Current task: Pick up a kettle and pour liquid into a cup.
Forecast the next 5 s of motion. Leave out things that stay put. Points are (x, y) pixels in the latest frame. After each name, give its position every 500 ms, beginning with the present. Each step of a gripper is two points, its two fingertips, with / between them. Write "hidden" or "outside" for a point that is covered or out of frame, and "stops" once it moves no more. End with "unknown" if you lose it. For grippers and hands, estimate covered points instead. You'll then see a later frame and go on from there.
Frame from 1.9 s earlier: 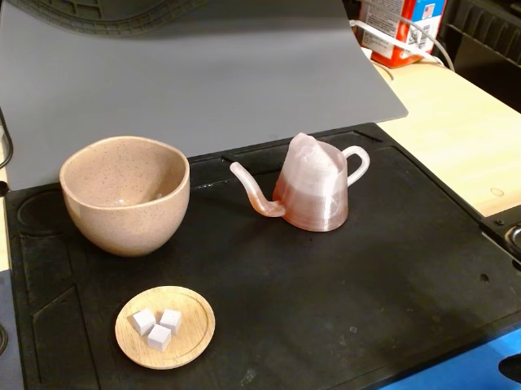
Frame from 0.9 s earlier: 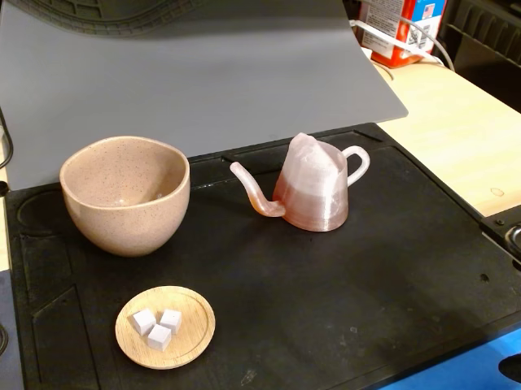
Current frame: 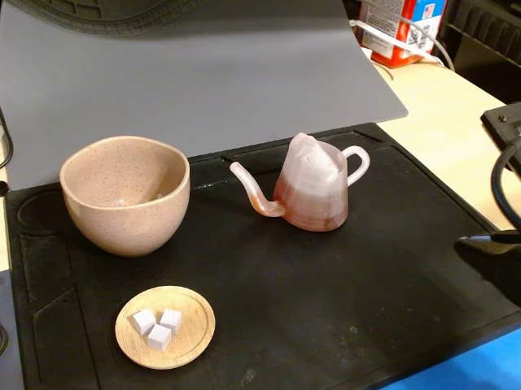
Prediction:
translucent pink kettle: (308, 185) (308, 185) (308, 185) (308, 185) (308, 185) (308, 185) (308, 185) (308, 185) (308, 184) (298, 155) (285, 119)
gripper: (473, 243)/(472, 243) (452, 215)/(452, 215) (414, 170)/(398, 175) (370, 152)/(355, 161) (358, 160)/(335, 178) (354, 153)/(330, 171) (353, 147)/(329, 165) (353, 149)/(329, 166) (354, 138)/(352, 140) (359, 105)/(357, 106) (327, 66)/(325, 67)

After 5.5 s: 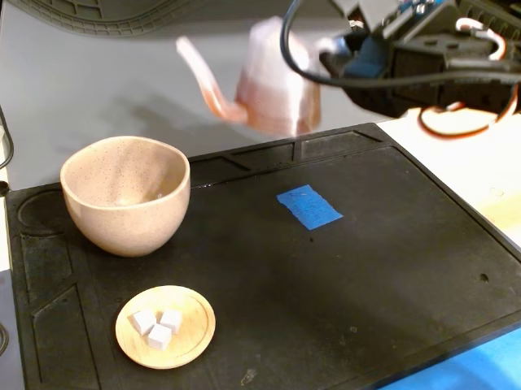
translucent pink kettle: (273, 83) (269, 109) (268, 95) (255, 86) (259, 92) (292, 112) (325, 132) (329, 184) (311, 184) stops
gripper: (324, 37)/(322, 38) (316, 39)/(314, 41) (290, 5)/(289, 8) outside outside (290, 23)/(289, 26) (367, 90)/(365, 92) (367, 137)/(365, 138) (351, 135)/(349, 136) (349, 139)/(329, 159) (350, 152)/(325, 176)

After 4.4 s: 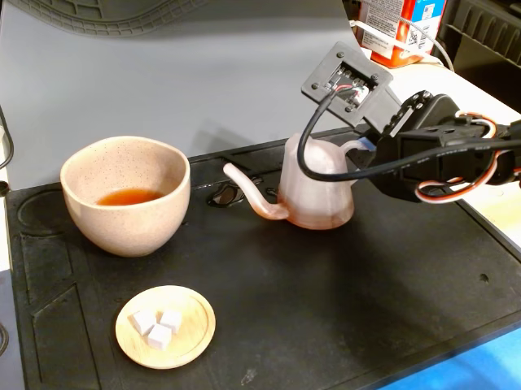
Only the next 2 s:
gripper: (351, 135)/(348, 139) (351, 151)/(326, 176) (408, 170)/(383, 190) (470, 164)/(469, 164) outside

